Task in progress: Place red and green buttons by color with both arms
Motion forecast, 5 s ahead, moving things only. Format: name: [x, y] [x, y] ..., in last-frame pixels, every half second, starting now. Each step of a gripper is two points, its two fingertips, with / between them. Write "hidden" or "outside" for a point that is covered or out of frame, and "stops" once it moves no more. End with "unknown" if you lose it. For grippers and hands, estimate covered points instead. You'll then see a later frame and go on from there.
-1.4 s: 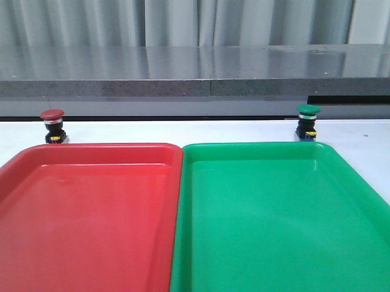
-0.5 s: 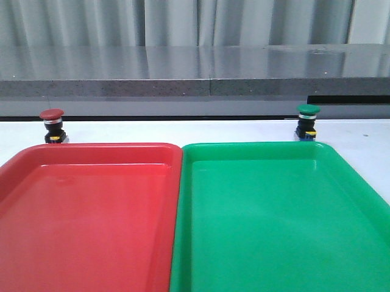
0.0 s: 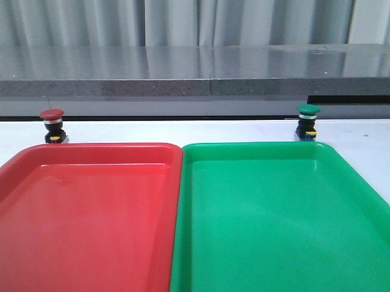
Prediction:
red push button: [54, 129] [54, 129] [54, 129] [54, 129] [54, 129] [53, 129] [49, 114] [43, 89] [81, 104] [86, 143] [88, 161]
robot's left gripper: outside outside outside/[5, 54] [20, 78]/[61, 79] [36, 122]/[74, 123] [46, 121]/[70, 121] [48, 121]/[65, 121] [34, 71]/[54, 69] [80, 93]/[101, 90] [80, 124]/[101, 121] [85, 152]/[105, 151]

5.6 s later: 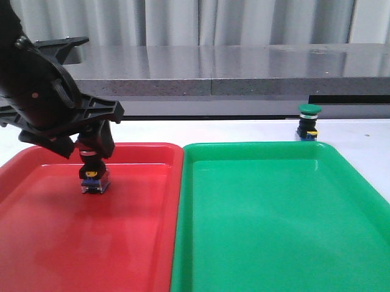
robot's left gripper: [83, 157]/[114, 157] [74, 149]/[114, 148] [31, 26]/[75, 23] outside stops

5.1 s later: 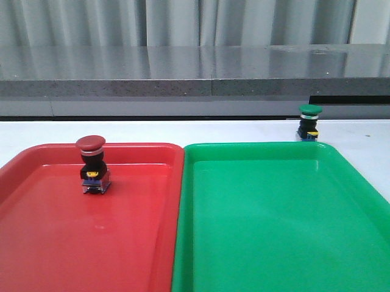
green push button: [308, 125] [308, 125] [308, 125] [308, 125] [308, 125] [308, 125] [310, 125] [315, 108] [295, 90] [262, 114] [269, 147]
robot's right gripper: outside outside outside [357, 12]/[389, 15] [308, 54]/[345, 54] [294, 102]/[329, 101] [298, 115]/[324, 114] [306, 99]/[327, 98] [283, 74]/[306, 72] [240, 102]/[264, 102] [256, 131]/[281, 130]

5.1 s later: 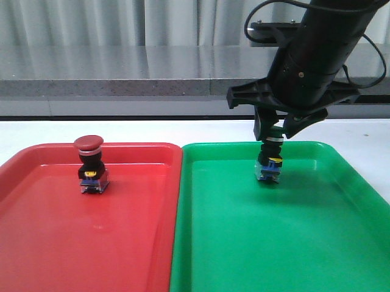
robot's right gripper: [256, 136]/[281, 135] [255, 137]/[280, 136] [256, 138]/[280, 136] [250, 139]/[288, 137] [249, 124]/[290, 122] [277, 42]/[323, 43] outside outside stops

